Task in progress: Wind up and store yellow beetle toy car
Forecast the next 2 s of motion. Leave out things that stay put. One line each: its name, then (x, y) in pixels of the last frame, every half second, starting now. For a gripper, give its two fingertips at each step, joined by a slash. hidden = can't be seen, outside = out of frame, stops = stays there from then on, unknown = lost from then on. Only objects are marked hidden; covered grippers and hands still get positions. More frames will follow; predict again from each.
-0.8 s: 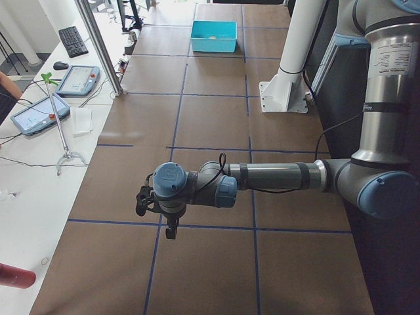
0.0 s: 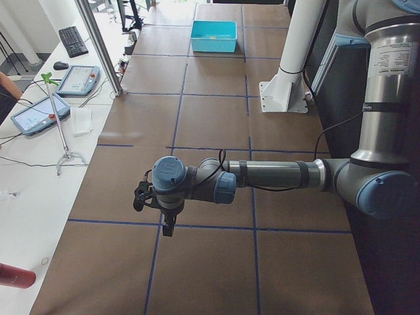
robot's left gripper: (171, 230)/(176, 206) (178, 229)/(183, 205) (181, 229)/(186, 204) (182, 226)/(187, 202) (183, 226)/(188, 201)

